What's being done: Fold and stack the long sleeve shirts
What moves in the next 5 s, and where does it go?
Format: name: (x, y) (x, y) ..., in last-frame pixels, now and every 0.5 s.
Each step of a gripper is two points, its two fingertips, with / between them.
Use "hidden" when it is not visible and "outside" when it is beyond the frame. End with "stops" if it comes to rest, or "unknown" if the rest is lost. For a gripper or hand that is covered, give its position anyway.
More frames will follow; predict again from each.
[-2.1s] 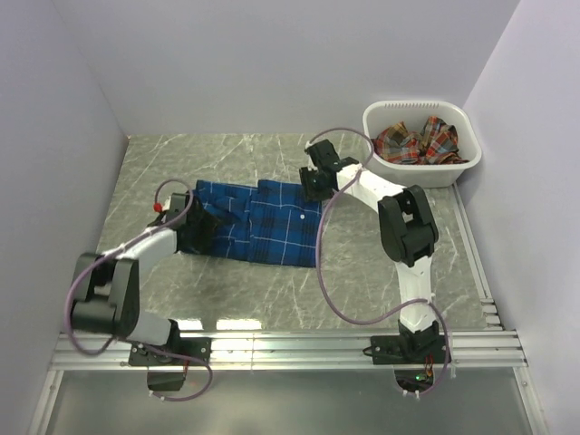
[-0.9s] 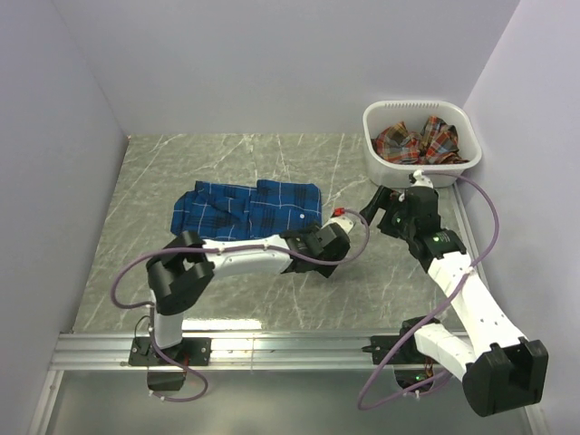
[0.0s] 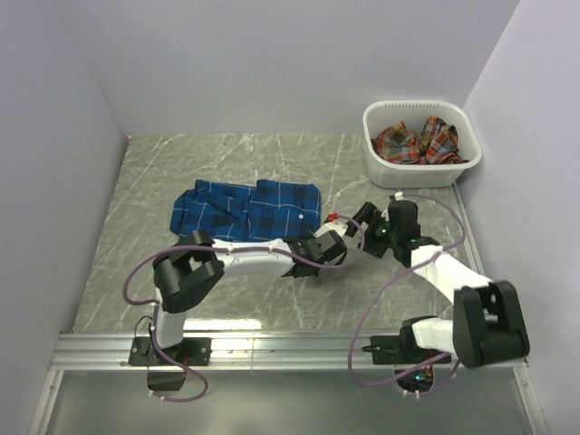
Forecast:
blue plaid shirt: (253, 223) (256, 226) (258, 230) (277, 229) (292, 228) (298, 226) (293, 224) (282, 226) (276, 230) stops
robot's left gripper: (309, 259)/(309, 259) (315, 258)/(315, 258) (322, 262)/(322, 262) (306, 242)/(330, 250) (226, 228)/(246, 220) (230, 243)/(242, 235) (243, 242)/(245, 240) (243, 246)/(243, 246) stops
robot's right gripper: (340, 229)/(357, 244) (312, 225)/(322, 241) (304, 227)/(309, 236) (314, 231)/(314, 231) (341, 211)/(341, 211) (341, 198)/(341, 198) (330, 197)/(330, 197) (297, 208)/(298, 208) (272, 232)/(278, 227) (254, 237)/(264, 231) (256, 238)/(265, 234)

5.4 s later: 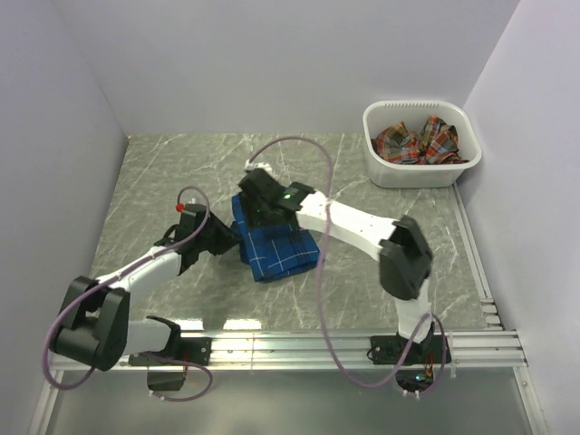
robot's left gripper: (239, 240)/(241, 237) (231, 217)/(236, 213) (250, 207)/(251, 206) (250, 204)/(253, 201) (257, 210)/(266, 204) (257, 247)/(264, 241) (259, 238)/(266, 232) (257, 247)/(263, 242) (255, 229)/(262, 224) (247, 237)/(252, 232) (242, 212)/(248, 207)
robot's right gripper: (250, 224)/(268, 219) (258, 237)/(272, 235) (247, 265)/(256, 264) (255, 264)/(263, 264) (282, 249)/(290, 250) (291, 254)/(299, 257) (262, 198)/(267, 201) (267, 213)/(273, 218) (260, 179)/(266, 184) (264, 188)/(269, 194) (283, 185)/(291, 190)

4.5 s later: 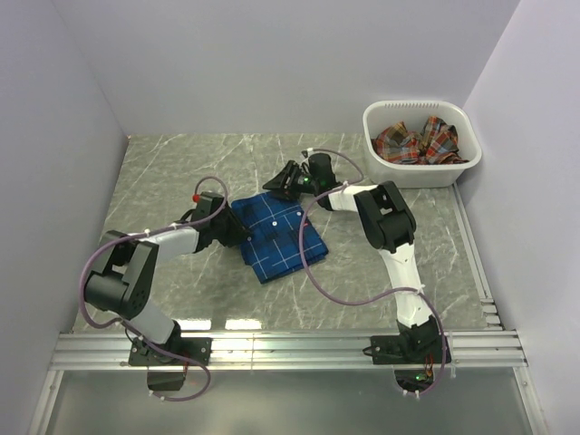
blue plaid shirt: (278, 234) (278, 234) (278, 234) (278, 234) (271, 230) (261, 226) (256, 222) (259, 221) (261, 222) (257, 224) (256, 225)
robot's left gripper: (247, 237)/(252, 232) (242, 206)/(248, 201) (249, 206)/(250, 205) (237, 197)/(252, 184) (241, 213)/(251, 206) (253, 187)/(268, 181) (217, 175)/(241, 159) (209, 255)/(230, 235) (225, 246)/(235, 235) (212, 212)/(230, 198) (235, 201)/(265, 199)
robot's right gripper: (264, 187)/(270, 194) (285, 186)/(292, 190) (305, 242)/(311, 246) (313, 237)/(321, 240) (314, 248)/(323, 250) (254, 275)/(262, 273) (281, 226)/(298, 225) (287, 184)/(304, 182) (292, 208)/(303, 208) (287, 246)/(295, 249) (306, 225)/(325, 231)

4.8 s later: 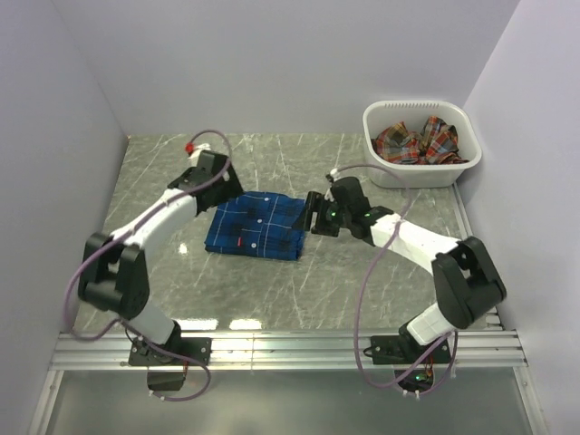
blue plaid shirt: (256, 225) (256, 225) (256, 225) (256, 225) (256, 226) (256, 228) (260, 230) (266, 231) (284, 224) (325, 194) (332, 191)
robot's left gripper: (210, 202)/(237, 192) (276, 237)/(302, 249) (285, 247)/(306, 260) (290, 252)/(291, 253) (288, 251)/(288, 251) (290, 254)/(290, 254) (297, 251)/(297, 251) (297, 252)/(308, 254) (265, 213)/(287, 210) (197, 203)/(218, 193) (188, 210)/(208, 200)
robot's right gripper: (294, 226)/(311, 230) (335, 222)/(356, 234) (348, 225)/(368, 239) (345, 224)/(362, 238) (311, 225)/(324, 242) (288, 220)/(298, 237) (280, 222)/(290, 237) (287, 233)/(287, 233) (303, 224)/(303, 224) (336, 181)/(336, 181) (322, 171)/(322, 171)

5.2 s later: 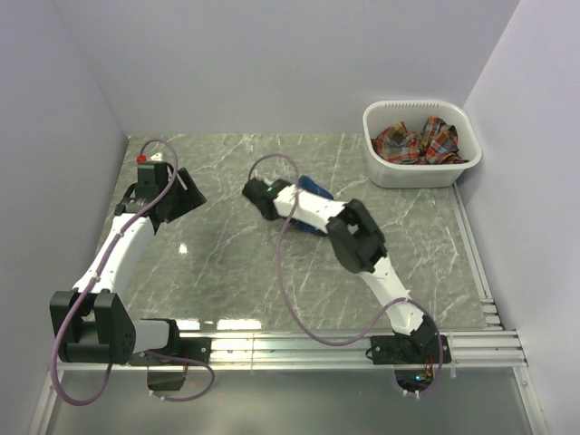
blue plaid shirt: (313, 207) (313, 200) (320, 198) (330, 201) (304, 218) (297, 223) (295, 226) (293, 228) (294, 228) (291, 226) (285, 221)
robot's left gripper: (185, 210)/(204, 199) (173, 208)/(192, 196) (174, 208)/(193, 196) (175, 209)/(193, 197) (174, 209)/(192, 197) (175, 210)/(193, 197) (190, 214)/(207, 201) (241, 232)/(253, 225) (250, 240)/(251, 240) (244, 231)/(244, 231) (220, 216)/(238, 205)
robot's right gripper: (310, 210)/(310, 210) (292, 223)/(292, 223) (364, 149)/(364, 149) (316, 210)/(316, 210) (287, 233)/(287, 233) (261, 252)/(269, 240) (258, 238)/(267, 230) (281, 249)/(288, 247) (277, 268)/(283, 266) (277, 275)/(283, 274) (310, 206)/(320, 207)

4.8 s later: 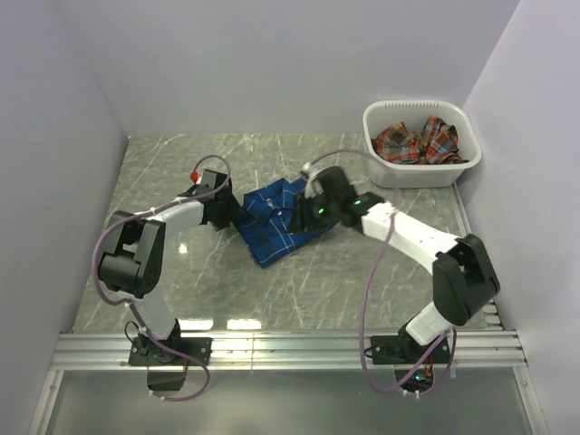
blue plaid shirt: (285, 221) (285, 220) (286, 222) (278, 219) (278, 219) (277, 222) (275, 224) (274, 222) (264, 204) (203, 173) (167, 159)
robot's left gripper: (230, 223)/(242, 215) (249, 192)/(267, 182) (262, 235)/(274, 224) (246, 217)/(260, 206) (264, 221)/(274, 216) (260, 241)/(272, 234) (254, 258)/(268, 236) (263, 259)/(273, 236) (256, 227)/(256, 227) (189, 194)/(189, 193) (154, 181)/(155, 177)
robot's right gripper: (287, 232)/(297, 230) (314, 195)/(321, 197) (316, 228)/(320, 232) (307, 239)/(312, 244) (307, 194)/(311, 198) (314, 205)/(319, 210) (336, 177)/(353, 186) (345, 209)/(363, 216) (352, 214)/(372, 219) (353, 217)/(374, 221) (356, 219)/(377, 223)

